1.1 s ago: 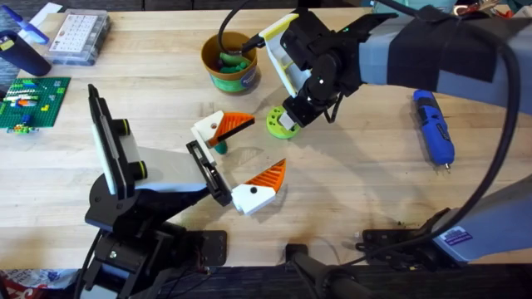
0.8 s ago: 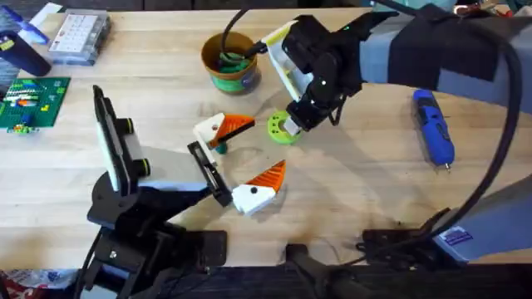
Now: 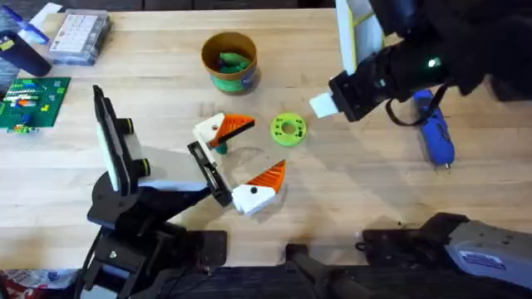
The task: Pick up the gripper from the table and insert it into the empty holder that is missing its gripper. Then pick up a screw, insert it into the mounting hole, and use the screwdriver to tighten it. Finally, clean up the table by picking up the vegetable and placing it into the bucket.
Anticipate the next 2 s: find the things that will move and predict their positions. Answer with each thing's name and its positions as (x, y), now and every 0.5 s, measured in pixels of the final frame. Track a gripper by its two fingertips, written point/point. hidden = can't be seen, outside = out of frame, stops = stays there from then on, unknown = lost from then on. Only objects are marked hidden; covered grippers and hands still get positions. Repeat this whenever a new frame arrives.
robot's right gripper: (317, 104)/(325, 99) (302, 130)/(309, 125) (295, 136)/(301, 131) (294, 139)/(300, 134) (298, 135)/(298, 135)

